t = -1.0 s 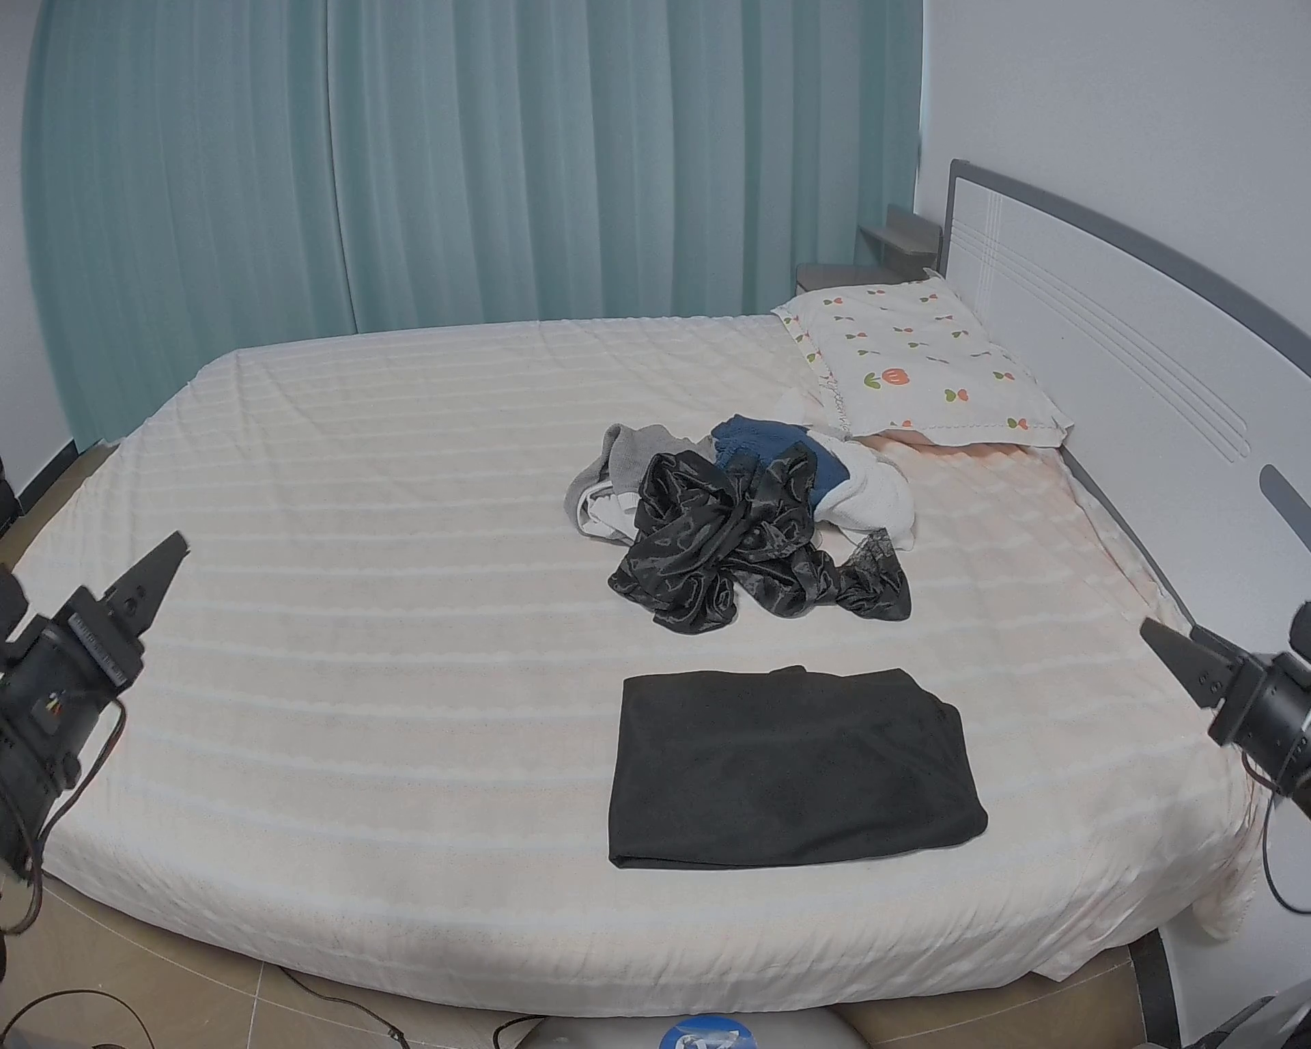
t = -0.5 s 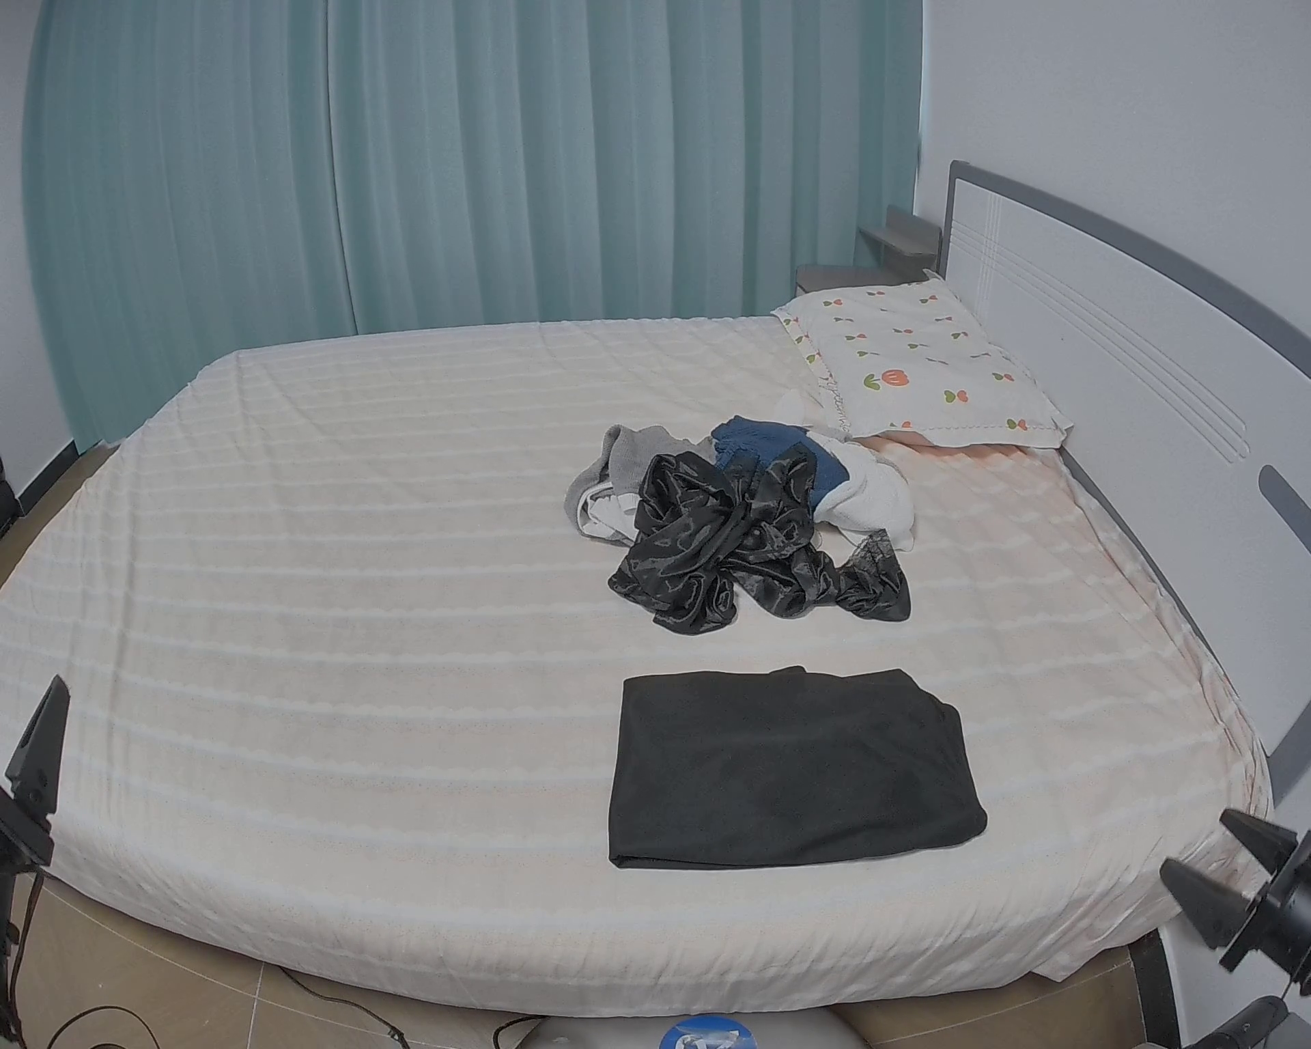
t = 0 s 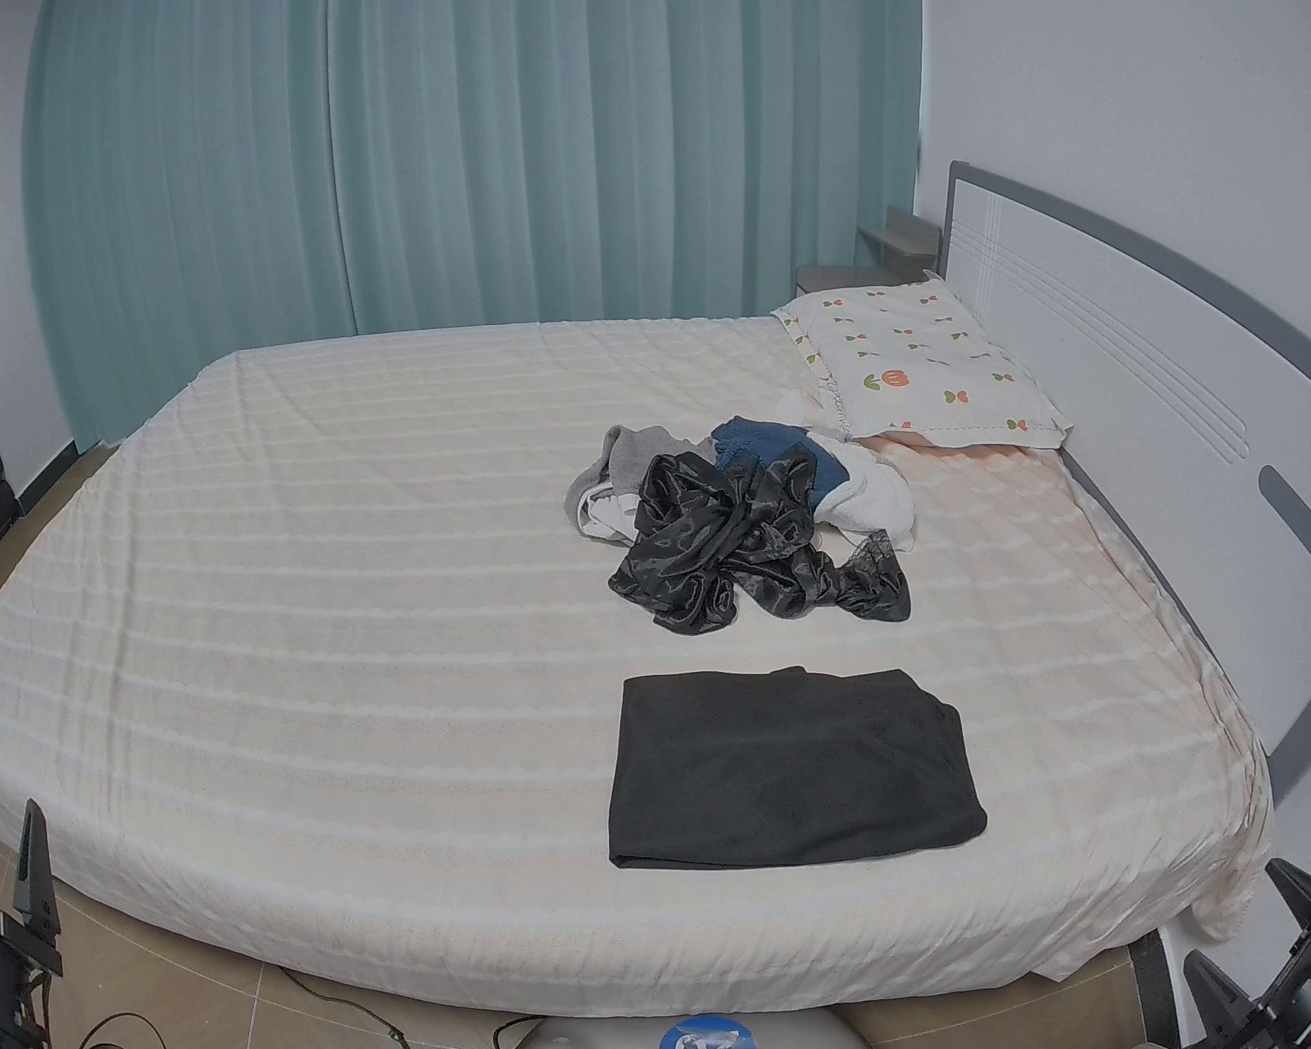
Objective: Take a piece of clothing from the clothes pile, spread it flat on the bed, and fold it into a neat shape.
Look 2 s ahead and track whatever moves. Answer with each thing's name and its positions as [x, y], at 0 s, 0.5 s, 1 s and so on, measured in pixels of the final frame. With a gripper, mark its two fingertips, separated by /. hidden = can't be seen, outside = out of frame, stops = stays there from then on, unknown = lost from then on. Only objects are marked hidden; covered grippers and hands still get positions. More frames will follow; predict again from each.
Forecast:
robot's left gripper: outside/[33, 810] outside/[41, 831] [20, 856]/[100, 880] [63, 873]/[157, 926] [63, 874]/[157, 926]
robot's right gripper: [1203, 940]/[1279, 857] [1246, 869]/outside [1249, 866]/outside [1255, 859]/outside [1236, 879]/[1304, 836]

